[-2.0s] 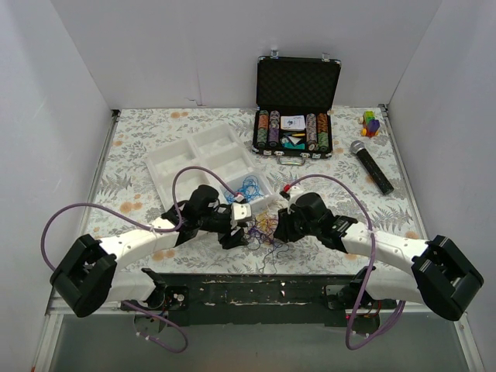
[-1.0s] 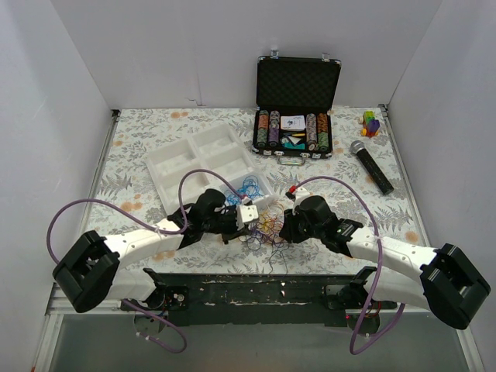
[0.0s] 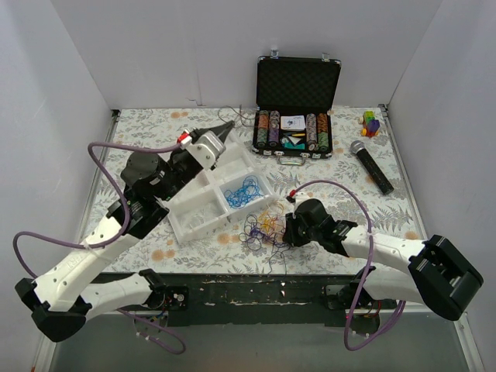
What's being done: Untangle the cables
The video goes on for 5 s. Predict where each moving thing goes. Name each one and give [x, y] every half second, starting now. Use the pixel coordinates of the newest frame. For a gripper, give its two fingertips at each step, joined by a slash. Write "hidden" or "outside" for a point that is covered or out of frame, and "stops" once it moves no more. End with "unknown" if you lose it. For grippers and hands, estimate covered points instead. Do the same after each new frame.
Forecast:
short black cable: [236, 117] [204, 124] [186, 135] [186, 149] [184, 153] hidden hidden [167, 167] stops
robot's left gripper: [233, 121]/[235, 123] [181, 124]/[183, 125] [181, 139]/[183, 140] [182, 149]/[184, 150] [175, 152]/[177, 153] [172, 151]/[185, 158] [243, 174]/[248, 198] [269, 210]/[267, 227] [277, 208]/[275, 217] [273, 214]/[271, 219] [277, 206]/[277, 208]
robot's right gripper: [283, 238]/[285, 237] [283, 234]/[285, 233] [283, 231]/[286, 230] [284, 231]/[286, 230] [284, 229]/[287, 229] [284, 229]/[287, 228] [285, 227]/[287, 226] [289, 224]/[291, 223] stops

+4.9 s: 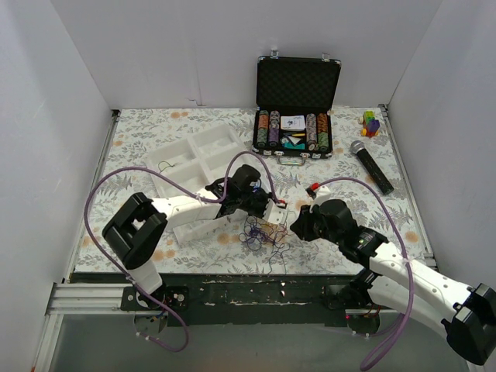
white cable: [268, 229] [272, 223] [275, 219] [281, 203] [285, 176] [281, 172] [280, 174] [280, 176] [276, 163] [273, 150] [267, 111]
red cable: [270, 228] [275, 223] [277, 222] [280, 216] [284, 204] [280, 206] [277, 207] [278, 210] [278, 214] [279, 218] [287, 227]
yellow cable: [272, 229] [275, 225] [276, 229] [278, 228] [280, 236] [281, 247] stops
robot's left gripper: [277, 208]/[276, 210] [283, 196]/[283, 198] [285, 200]/[285, 203] [291, 181]/[292, 184] [294, 135]/[294, 138] [289, 142]/[289, 145] [289, 144]/[290, 147] [288, 150]/[288, 153] [287, 149]/[288, 152] [280, 131]/[281, 134] [231, 68]/[234, 70]
robot's right gripper: [291, 226]/[294, 225] [282, 216]/[293, 212] [281, 205]/[290, 201] [286, 209]/[287, 209] [288, 225]/[291, 224] [286, 210]/[296, 204] [277, 215]/[286, 207] [277, 217]/[285, 208] [277, 216]/[281, 212] [280, 220]/[280, 220] [287, 231]/[287, 231]

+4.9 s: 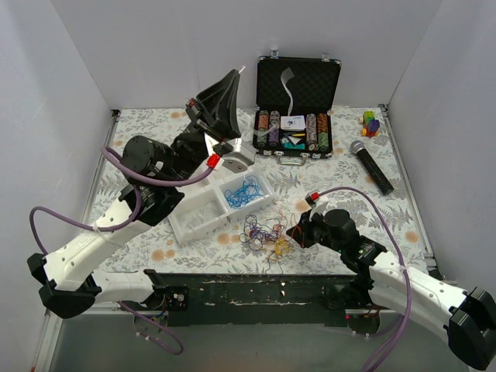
white cable: [276, 105] [214, 151] [208, 189] [205, 207] [204, 213] [202, 216] [201, 216] hidden [201, 216] stops
red cable: [287, 227] [287, 227] [287, 226] [288, 224] [289, 221] [290, 220] [291, 219] [291, 216] [289, 210] [285, 198] [284, 198]
robot's left gripper: [237, 70]/[240, 72] [206, 107]/[209, 109] [206, 148]/[208, 150] [207, 174]/[209, 176] [207, 192]/[208, 194] [204, 209]/[205, 211] [210, 216]/[210, 218] [217, 195]/[223, 213] [220, 180]/[228, 203] [260, 209]/[258, 234] [279, 215]/[277, 234]
robot's right gripper: [287, 231]/[287, 231] [288, 230]/[288, 230] [288, 227]/[288, 227] [288, 225]/[288, 225] [288, 224]/[288, 224] [289, 220]/[289, 220] [289, 220]/[289, 220] [289, 212]/[289, 212] [284, 209]/[284, 209] [274, 193]/[274, 193] [269, 195]/[269, 195]

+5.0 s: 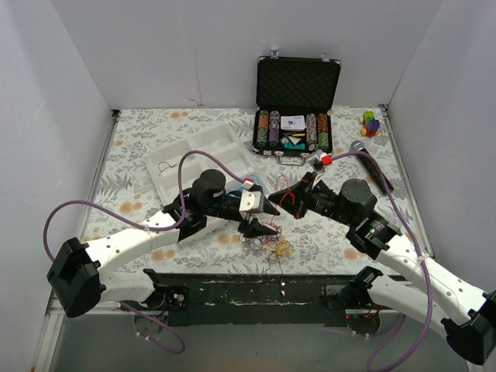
red cable: [284, 198] [288, 198] [288, 194] [293, 180] [268, 125] [229, 124] [248, 134] [265, 151] [268, 150] [266, 147] [266, 146]
long dark purple cable: [272, 239] [273, 239] [274, 238] [275, 234] [276, 223] [258, 196] [268, 209] [275, 216] [276, 215] stops
yellow cable: [282, 248] [282, 248] [282, 246] [282, 243] [284, 240] [281, 222] [282, 222] stops
robot's left gripper: [280, 215]/[278, 232] [278, 202]/[278, 204] [278, 176]/[279, 179] [279, 162]/[280, 165] [251, 104]/[253, 106] [221, 107]/[223, 108] [244, 114]/[244, 117] [256, 140]/[255, 143] [257, 136]/[257, 139] [255, 130]/[255, 133] [255, 129]/[255, 132]
robot's right gripper: [269, 195]/[269, 195] [270, 202]/[277, 191] [268, 217]/[278, 204] [269, 225]/[273, 221] [279, 230]/[279, 230] [280, 228]/[280, 228] [272, 221]/[281, 214] [260, 201]/[268, 190] [257, 202]/[257, 202] [268, 215]/[268, 215] [268, 216]/[277, 205]

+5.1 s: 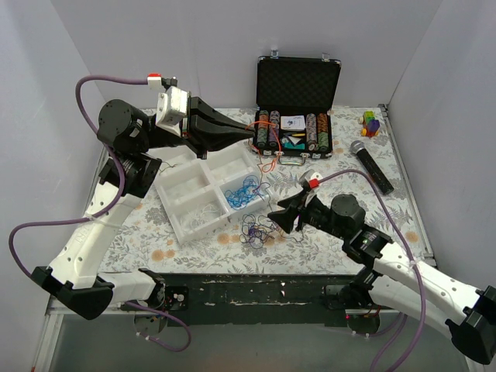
red cable: [266, 146] [266, 146] [266, 146] [249, 96] [239, 114] [227, 124] [221, 131] [216, 138] stops
long dark purple cable: [275, 212] [275, 212] [276, 212] [277, 229] [279, 230] [280, 227] [281, 226] [282, 225] [282, 225] [282, 218] [283, 214]
robot's left gripper: [255, 129]/[255, 132] [254, 130]/[254, 133] [254, 130]/[254, 133] [236, 81]/[237, 84] [225, 97]/[227, 99] [220, 108]/[221, 109] [215, 116]/[217, 117] [213, 131]/[214, 133] [209, 128]/[224, 142] [253, 153]/[259, 182] [283, 203]/[281, 230]
robot's right gripper: [268, 214]/[277, 203] [262, 200]/[273, 187] [262, 190]/[262, 190] [280, 229]/[280, 229] [282, 220]/[282, 220] [282, 213]/[282, 213] [282, 209]/[282, 209] [283, 209]/[283, 209] [283, 208]/[283, 208] [283, 194]/[283, 194] [284, 188]/[284, 188]

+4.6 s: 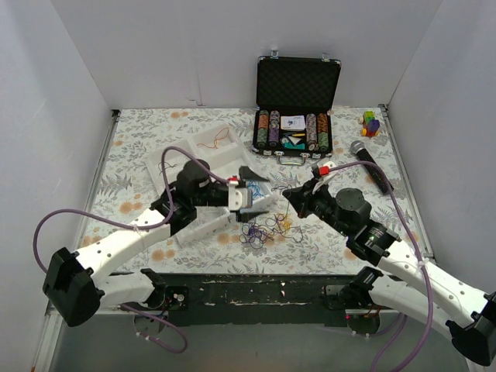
long dark purple cable: [282, 216] [283, 213] [284, 210] [284, 204] [284, 181] [289, 167] [266, 150] [242, 133] [189, 112] [160, 94] [167, 102]
yellow cable: [283, 224] [283, 224] [283, 223] [282, 224] [277, 228] [272, 243] stops
robot's left gripper: [268, 179]/[269, 209] [288, 208]/[284, 234] [295, 212]/[295, 214] [299, 197]/[299, 199] [304, 144]/[304, 147] [304, 136]/[304, 139] [294, 116]/[295, 120] [230, 86]/[232, 89] [189, 64]/[192, 66] [169, 42]/[172, 44] [170, 48]/[173, 50]
robot's right gripper: [283, 191]/[283, 191] [285, 188]/[285, 188] [283, 191]/[288, 186] [290, 187]/[307, 174] [279, 219]/[293, 205] [274, 220]/[288, 205] [271, 228]/[284, 215] [278, 228]/[292, 216] [281, 222]/[295, 207] stops

